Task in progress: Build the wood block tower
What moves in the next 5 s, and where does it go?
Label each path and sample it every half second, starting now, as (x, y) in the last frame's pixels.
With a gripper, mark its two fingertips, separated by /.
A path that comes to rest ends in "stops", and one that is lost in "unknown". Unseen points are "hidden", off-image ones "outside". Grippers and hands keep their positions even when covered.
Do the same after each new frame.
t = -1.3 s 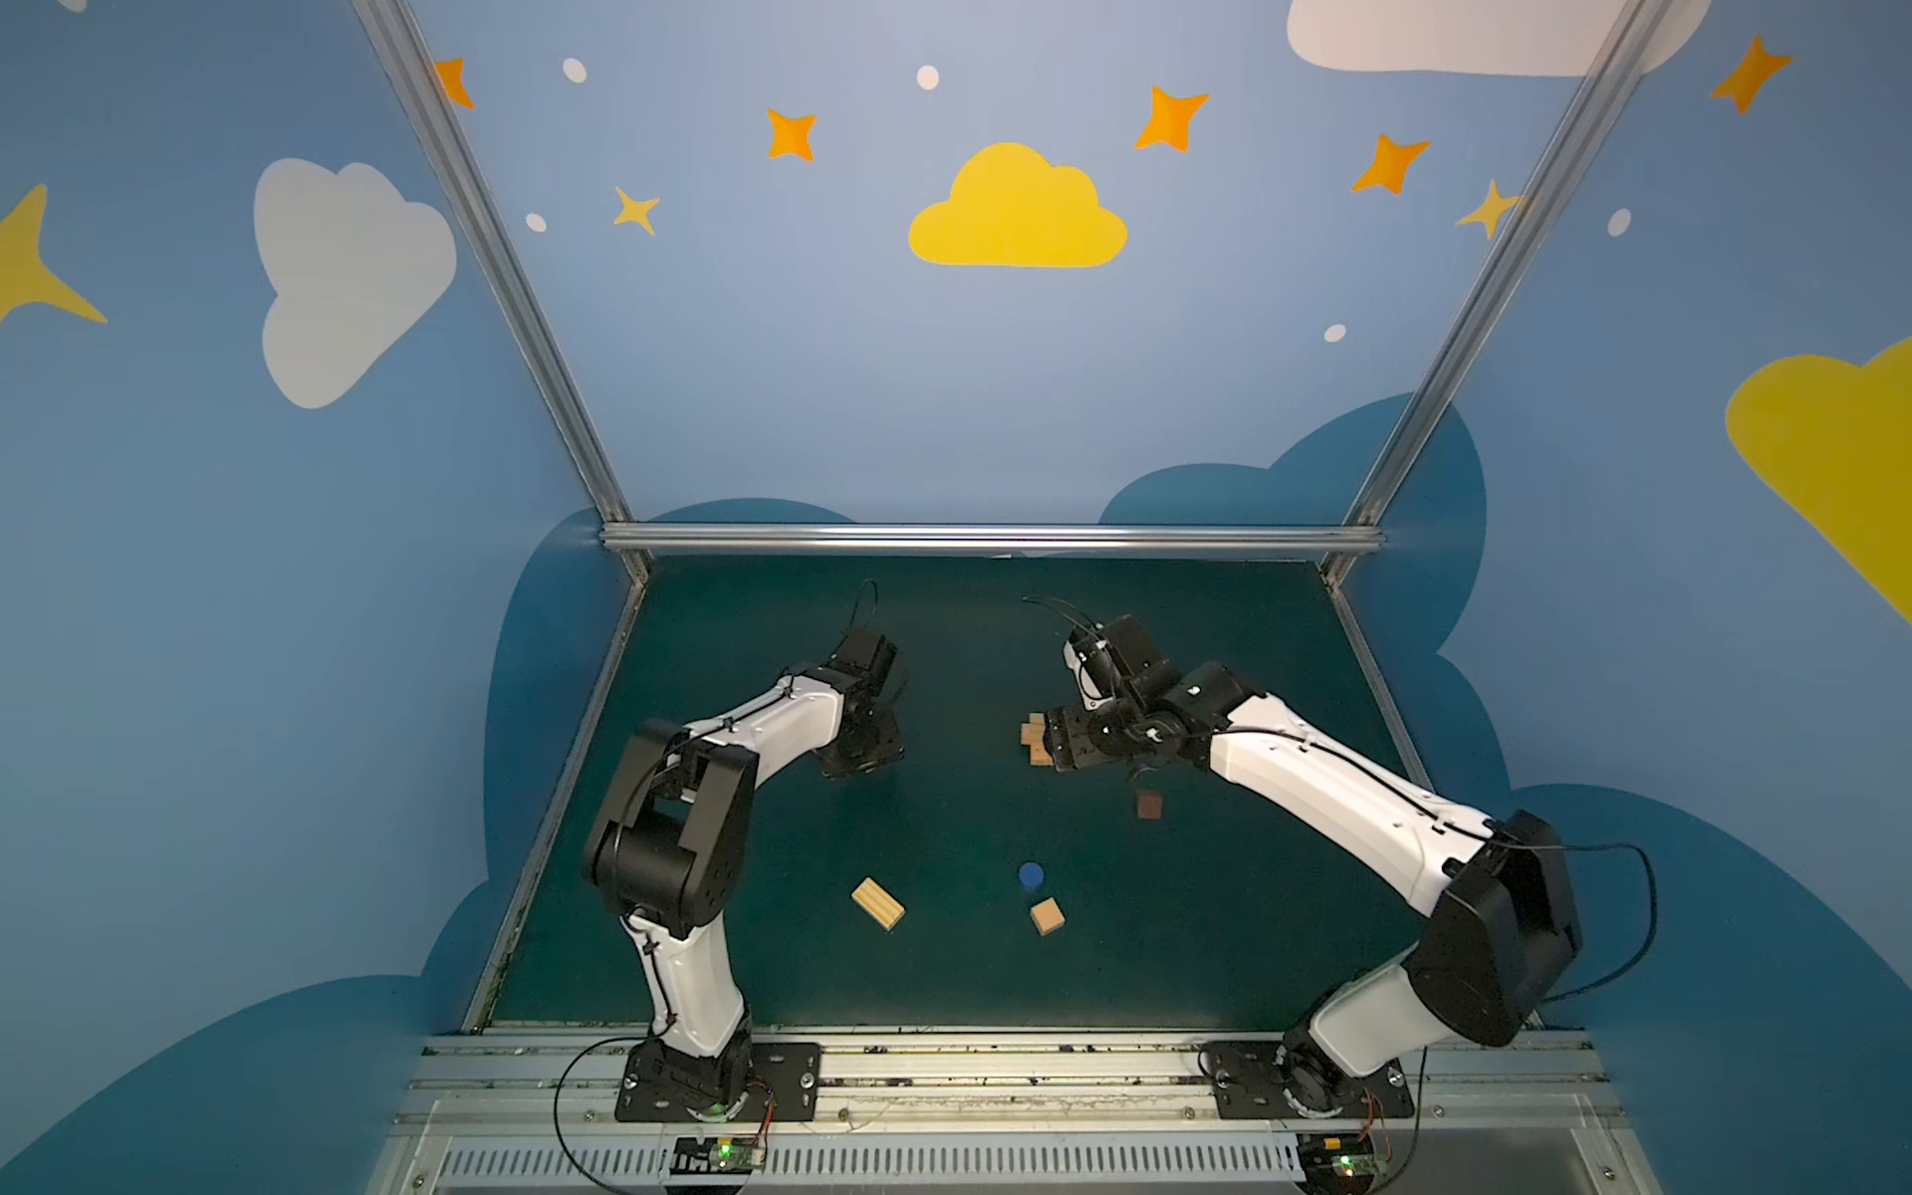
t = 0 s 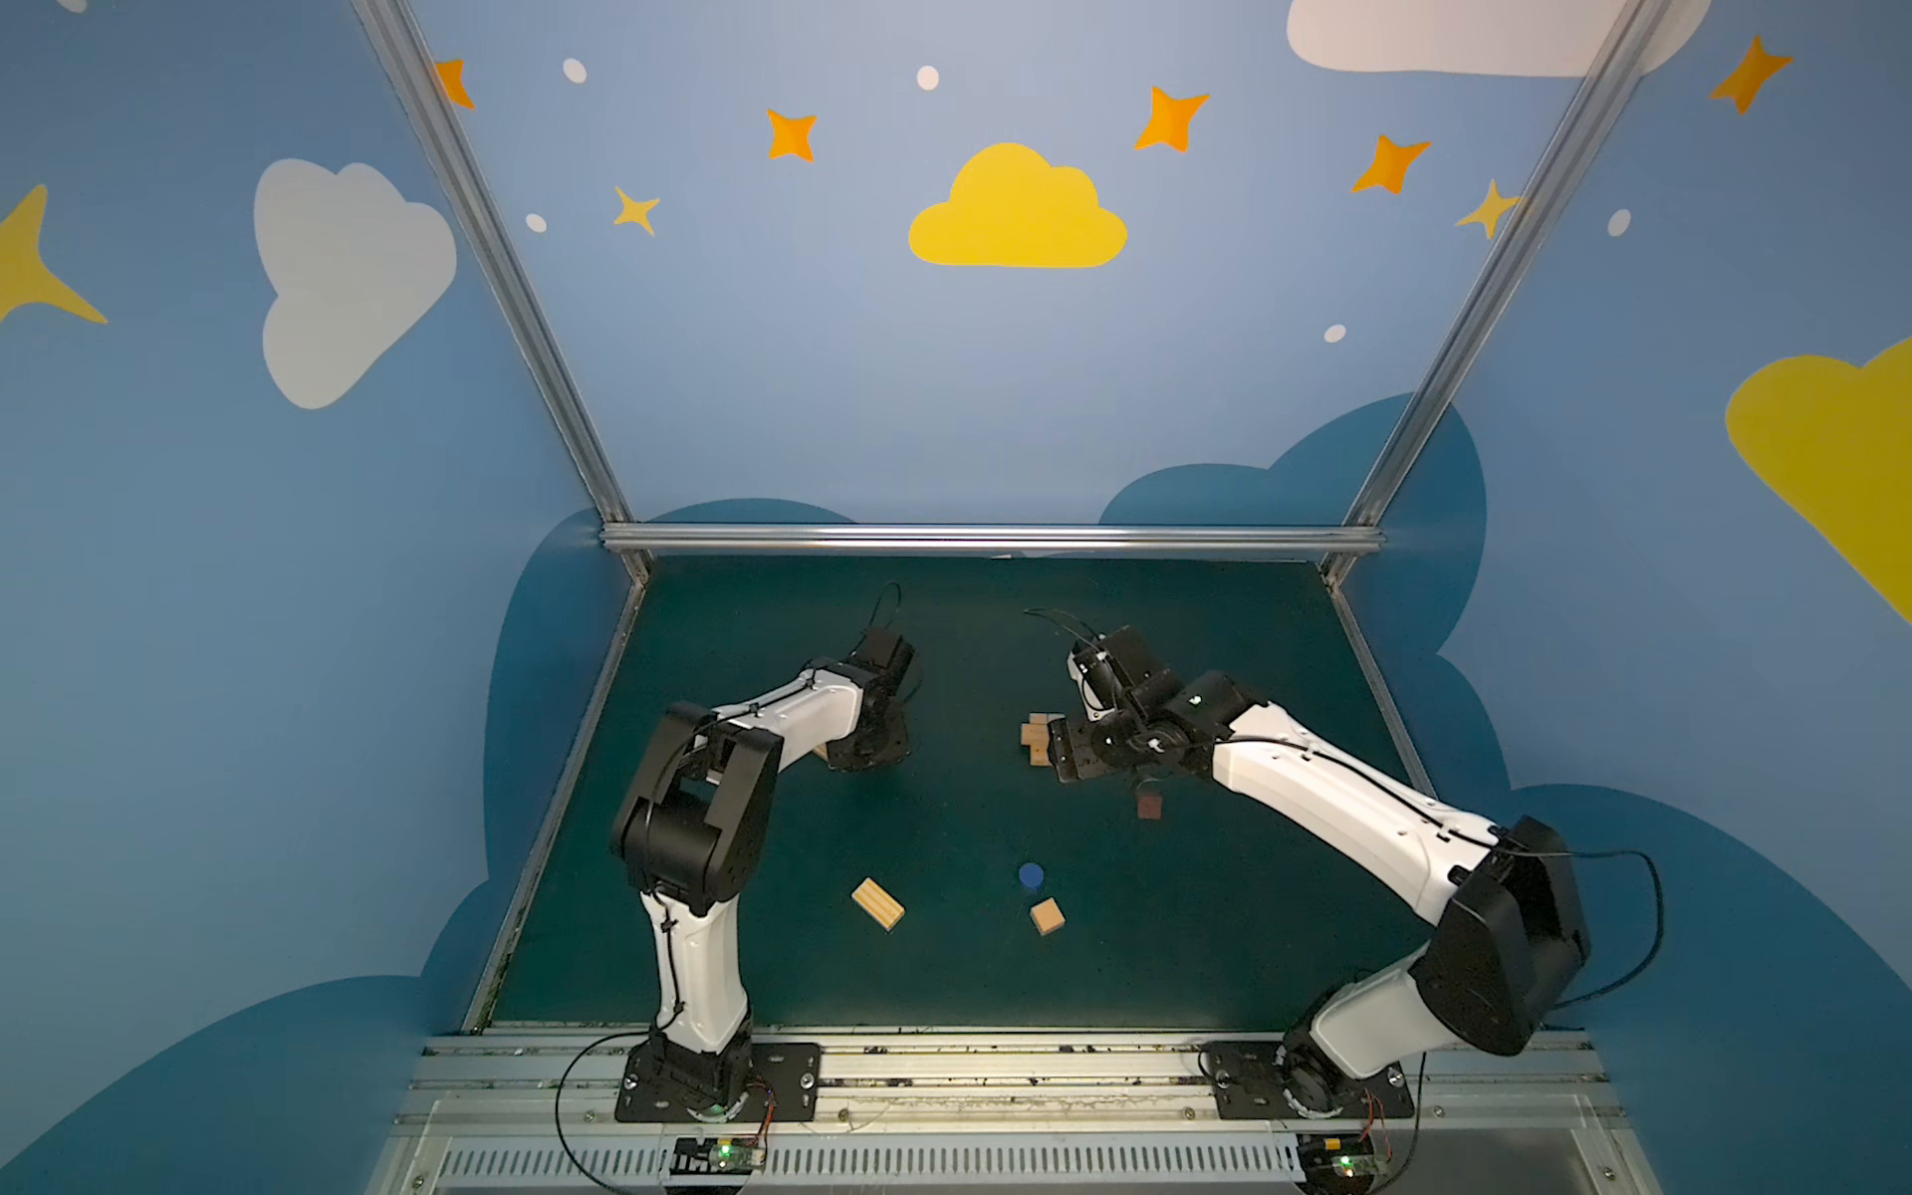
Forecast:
long wooden block: hidden hidden hidden hidden hidden (930, 629) (961, 616) (960, 633) (967, 648) (975, 659) (981, 665)
left gripper: (836, 762)/(899, 750) (841, 763)/(893, 752) (846, 764)/(887, 754) (851, 765)/(881, 756) (878, 720)/(900, 720) (919, 653)/(935, 661) (951, 645)/(966, 657) (951, 663)/(968, 682) (958, 676)/(976, 699) (964, 686)/(982, 710) (967, 691)/(985, 719)
right gripper: (1055, 753)/(1111, 753) (1054, 757)/(1110, 757) (1053, 761)/(1109, 761) (1052, 765)/(1108, 765) (1068, 765)/(1121, 765) (1080, 731)/(1129, 715) (1060, 700)/(1079, 661) (1021, 679)/(1021, 642) (1003, 673)/(998, 635) (990, 680)/(988, 644) (981, 689)/(984, 657)

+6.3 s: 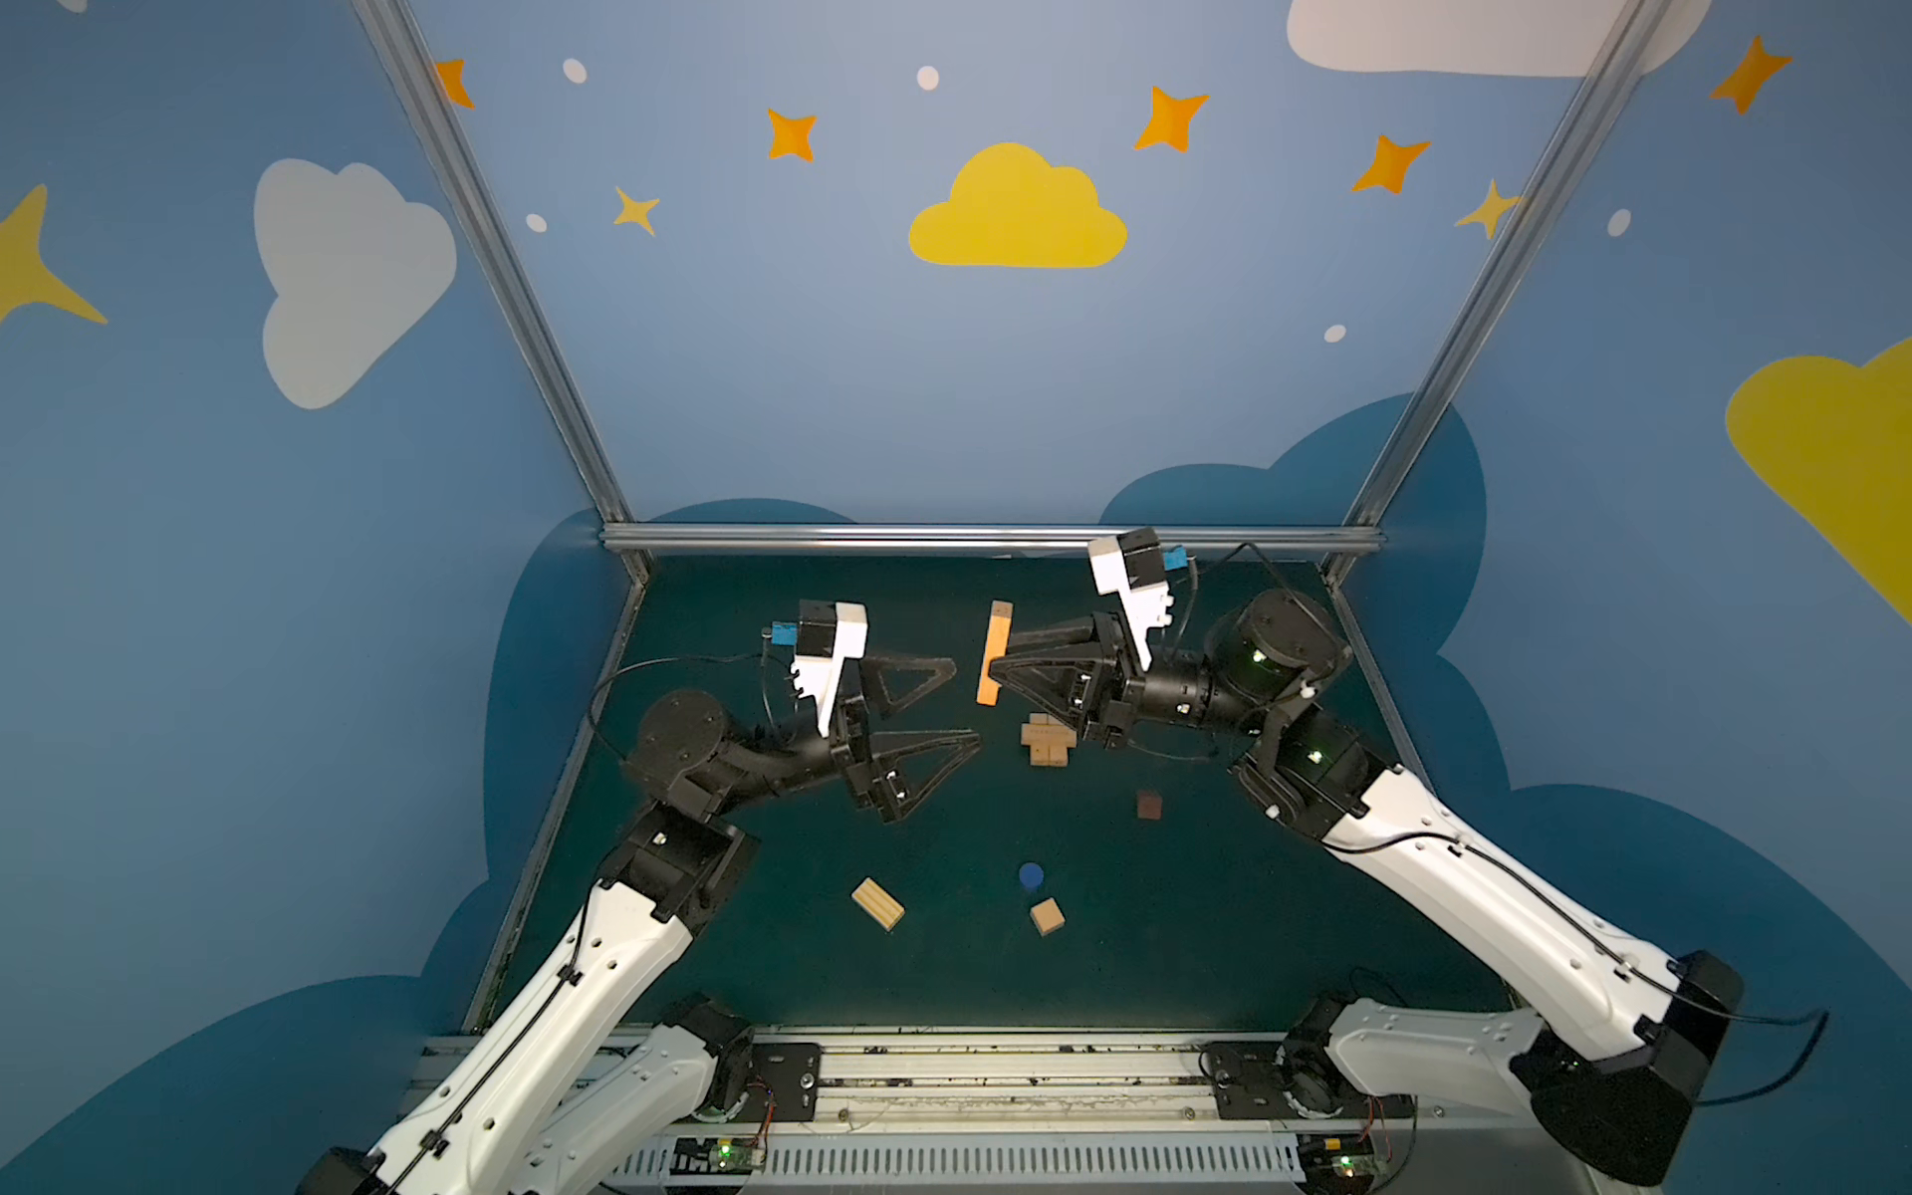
long wooden block: (995, 651) (1010, 636) (1037, 656) (1049, 675) (1049, 696) (1049, 716) (1050, 723) stops
left gripper: (956, 666)/(980, 741) (920, 648)/(974, 696) (912, 650)/(968, 673) (906, 658)/(962, 669) (903, 670)/(958, 679) stops
right gripper: (989, 669)/(1001, 648) (1004, 648)/(1022, 636) (1027, 663)/(1049, 656) (1036, 678)/(1061, 673) (1035, 693)/(1062, 691) (1034, 708)/(1063, 708) (1034, 715)/(1065, 715) stops

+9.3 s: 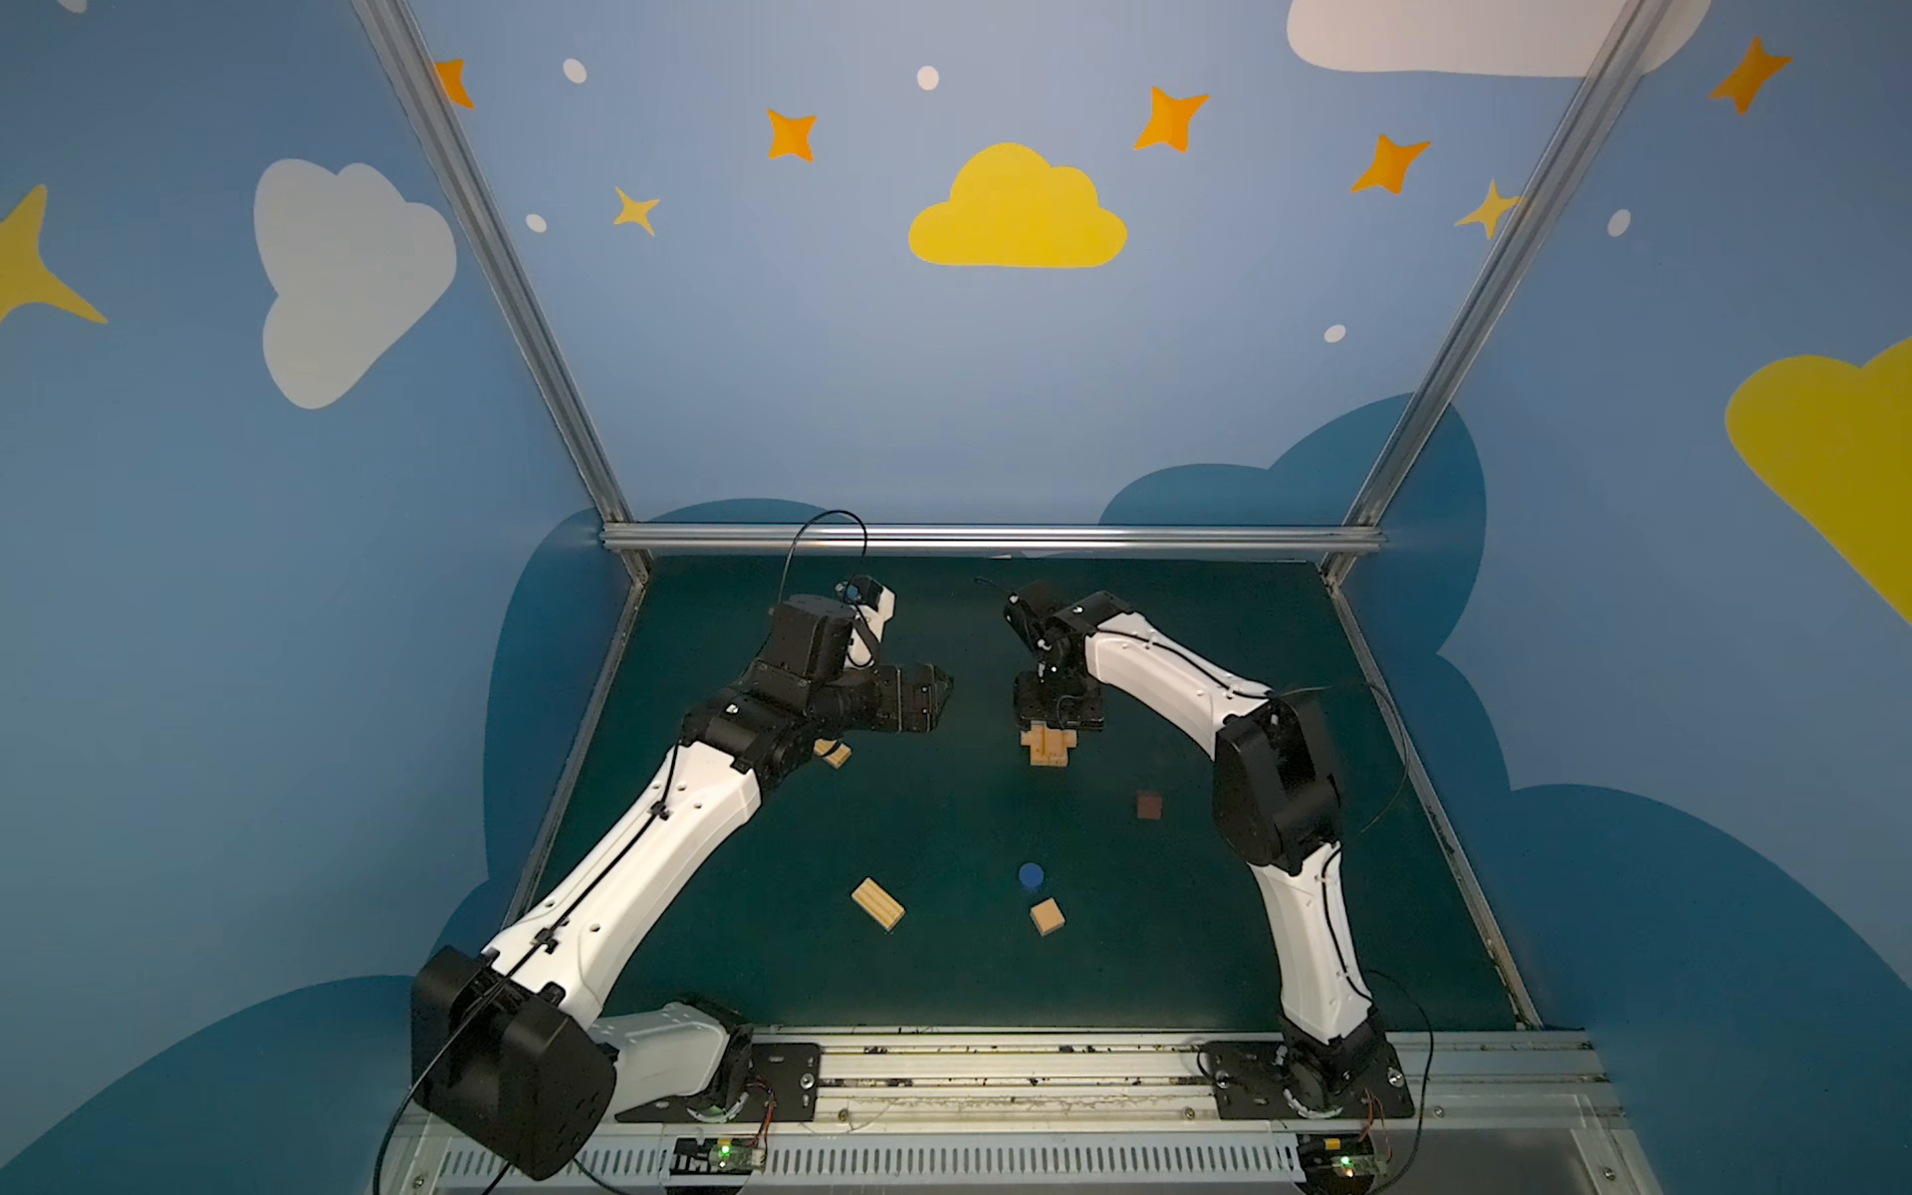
left gripper: (899, 684)/(950, 690) (893, 683)/(945, 688) (887, 682)/(940, 685) (845, 670)/(899, 669) (798, 660)/(852, 652) (798, 672)/(853, 663) (802, 698)/(860, 686) (799, 732)/(860, 714) (797, 767)/(862, 741) stops
right gripper: (1022, 720)/(1090, 723) (1054, 729)/(1118, 732) (1086, 737)/(1145, 740) (1123, 744)/(1178, 747) (1158, 764)/(1209, 765) (1156, 782)/(1203, 780) (1139, 786)/(1187, 780) stops

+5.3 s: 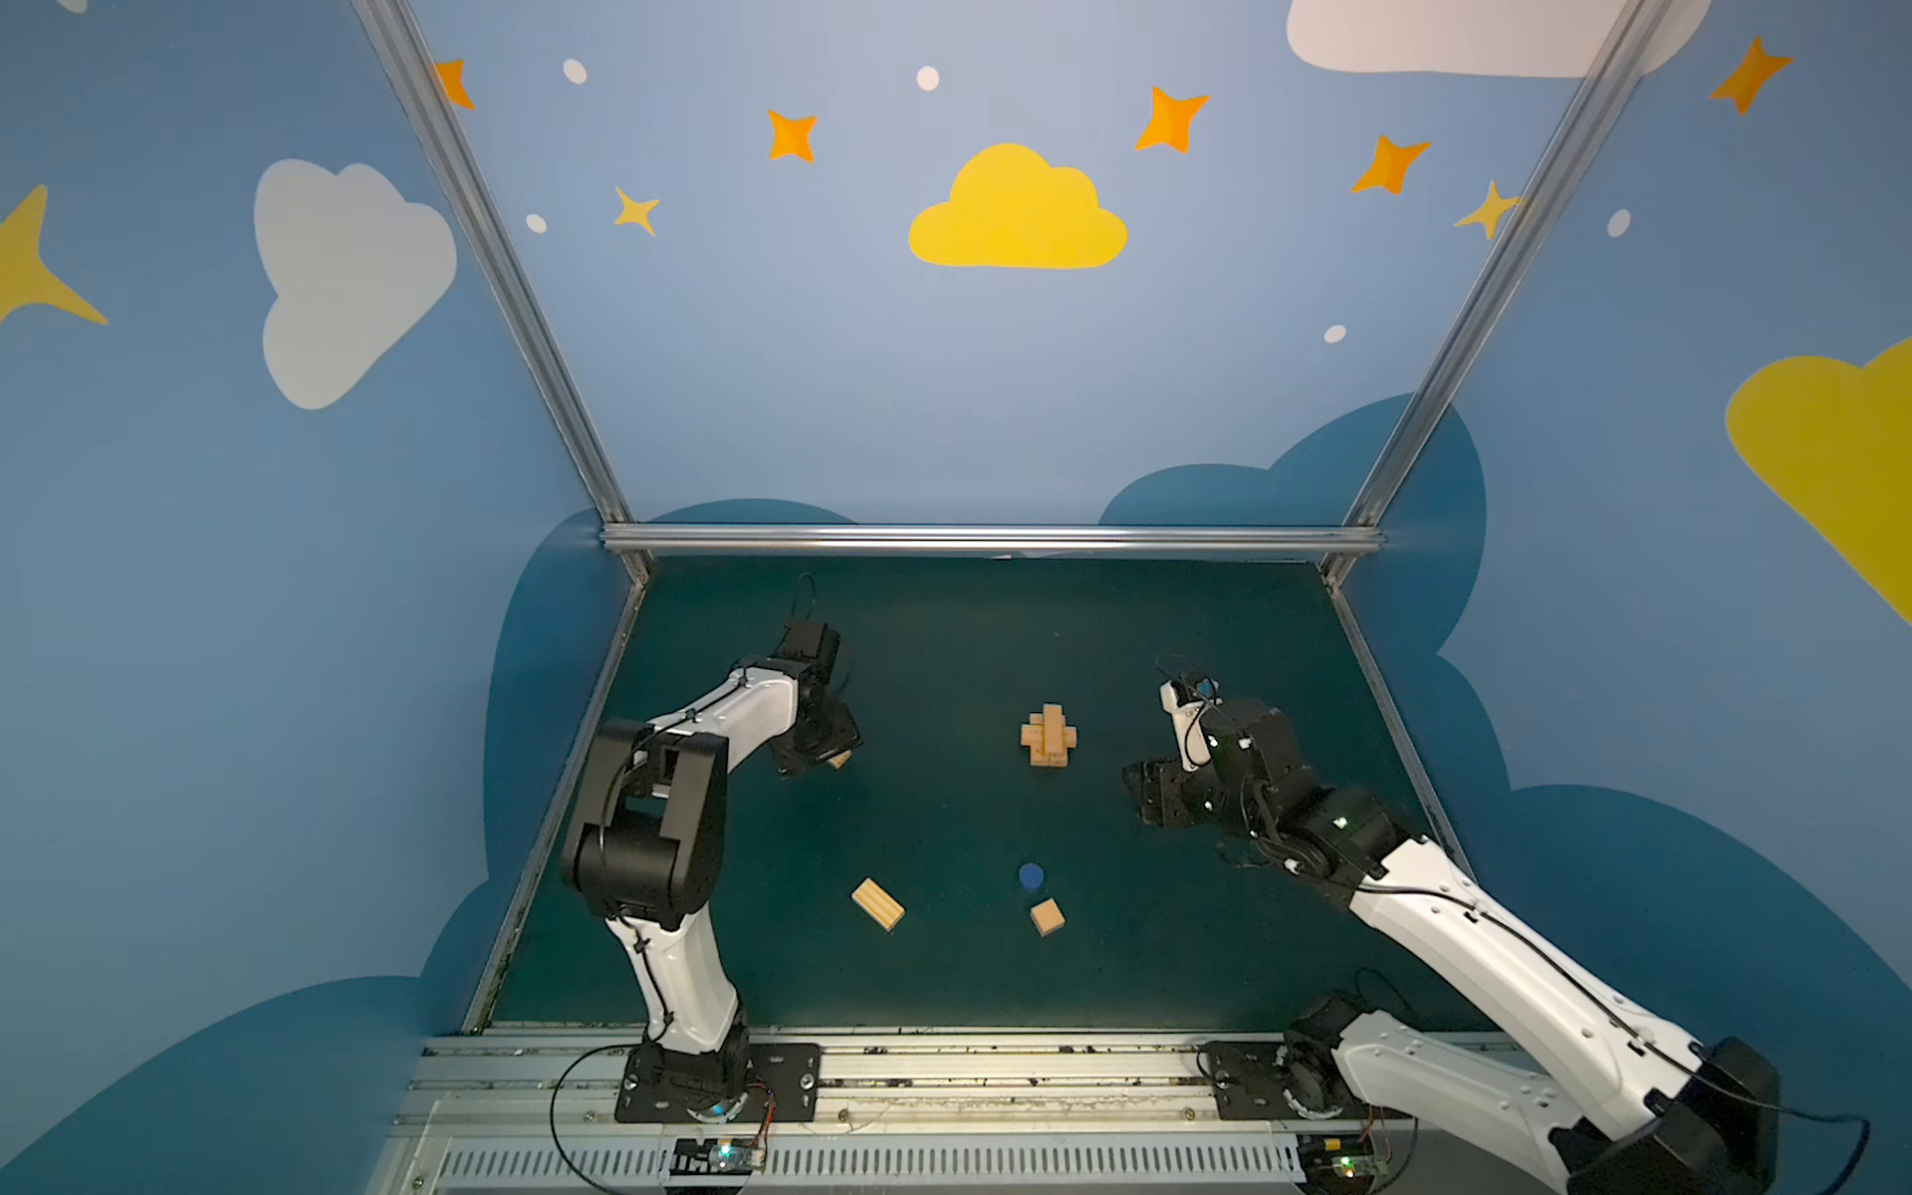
short pale wooden block: (828, 747) (828, 747) (828, 747) (833, 737) (859, 704) (941, 636) (956, 677) (971, 719) (980, 744) stops
left gripper: (795, 765)/(854, 738) (804, 761)/(849, 740) (813, 757)/(844, 741) (821, 744)/(848, 731) (848, 710)/(874, 703) (932, 644)/(953, 657) (948, 682)/(967, 702) (964, 721)/(981, 747) (974, 744)/(989, 775) (974, 747)/(989, 780) (972, 730)/(984, 804)
right gripper: (1126, 786)/(1174, 780) (1126, 786)/(1174, 780) (1126, 786)/(1174, 780) (1125, 787)/(1173, 780) (1116, 777)/(1162, 764) (1080, 731)/(1113, 701) (1043, 743)/(1063, 708) (1005, 755)/(1013, 715) (981, 763)/(984, 724) stops

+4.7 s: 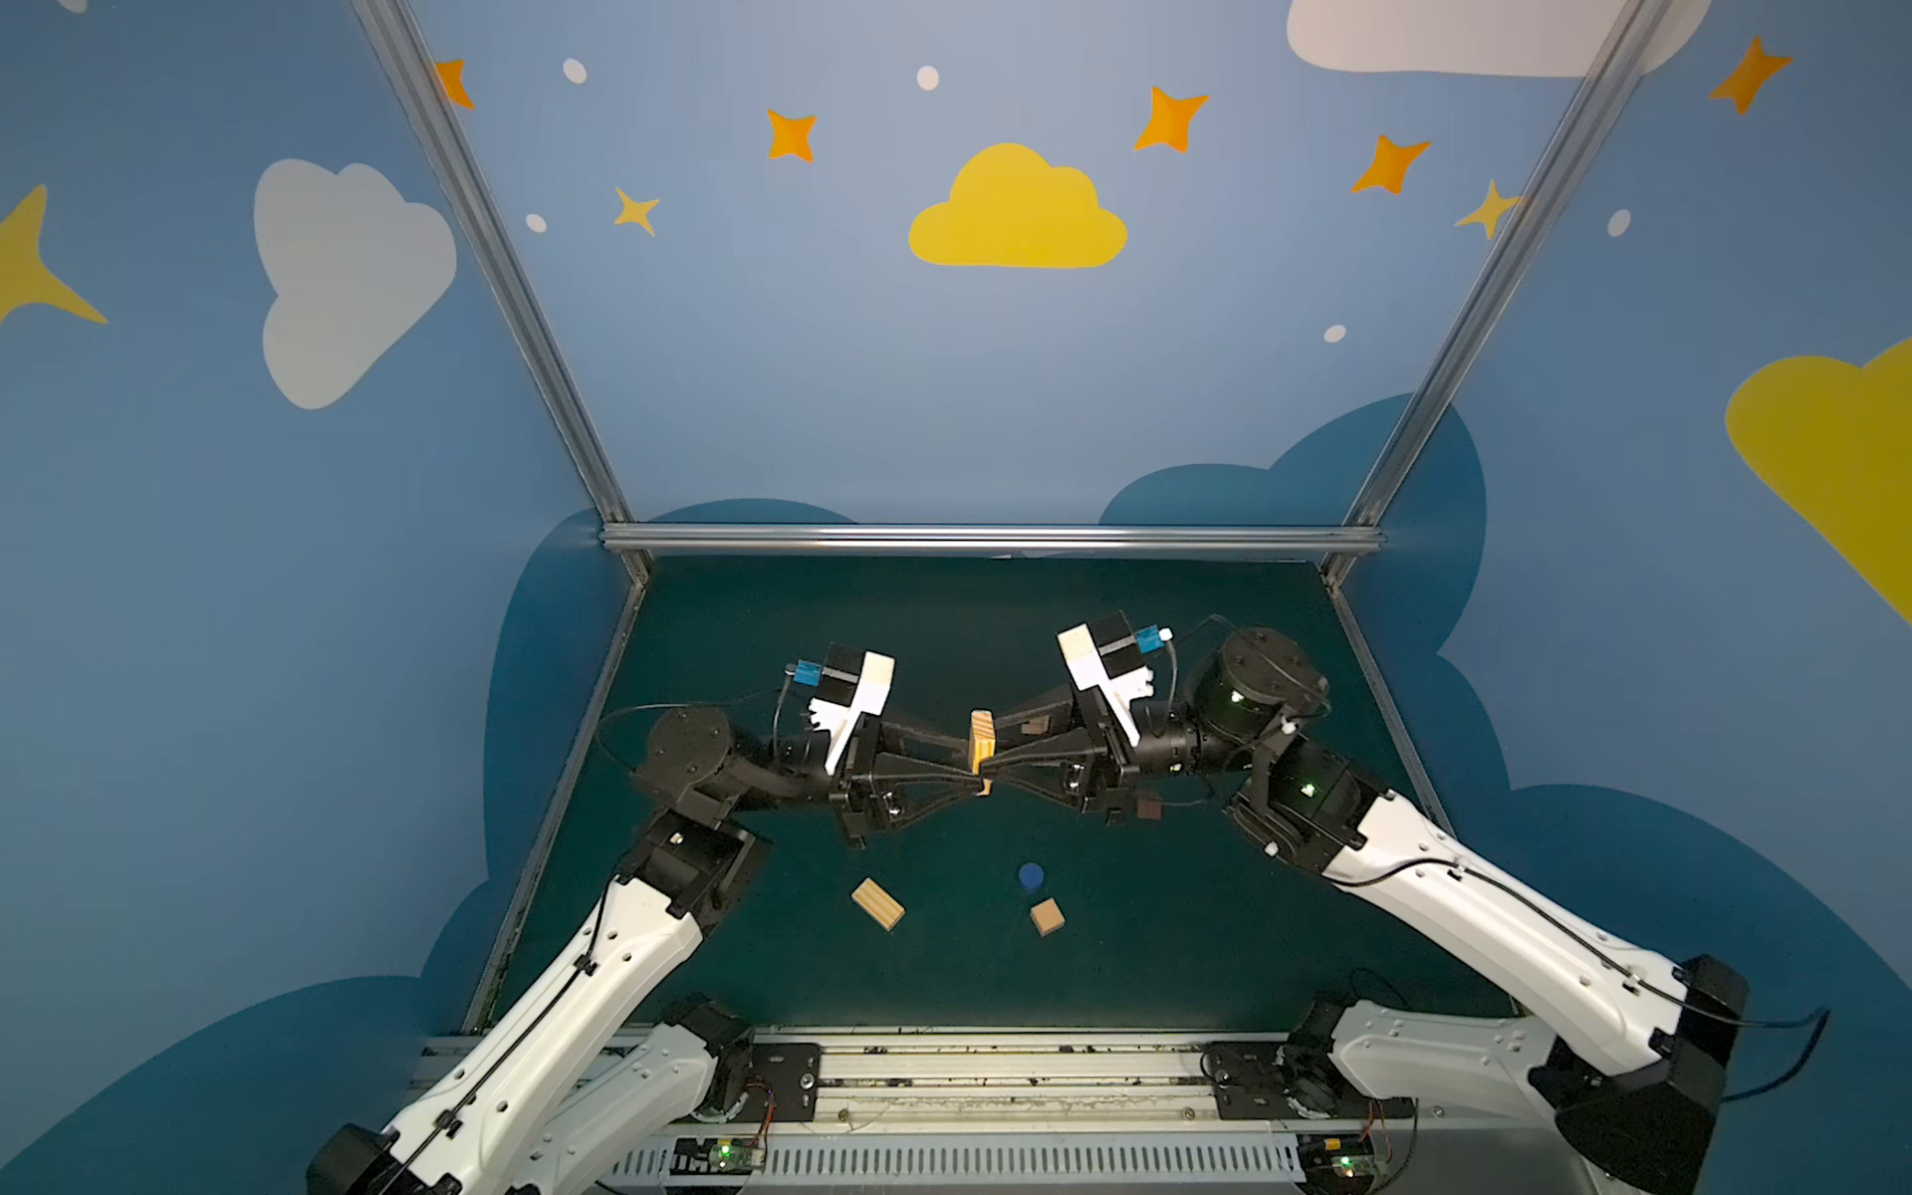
short pale wooden block: (983, 750) (983, 744) (1031, 714) (1049, 711) hidden hidden hidden hidden hidden hidden (1049, 726)
left gripper: (974, 750)/(989, 783) (971, 717)/(980, 819) (914, 663)/(959, 750) (863, 636)/(929, 669) (867, 647)/(926, 666) (871, 658)/(924, 664) stops
right gripper: (980, 765)/(989, 738) (980, 759)/(992, 735) (1022, 729)/(1043, 702) (1046, 735)/(1058, 702) (1065, 758)/(1072, 724) (1084, 781)/(1087, 746) (1102, 787)/(1102, 751) (1113, 788)/(1113, 753) (1106, 775)/(1106, 744) (1084, 749)/(1084, 723) (1059, 735)/(1059, 712)

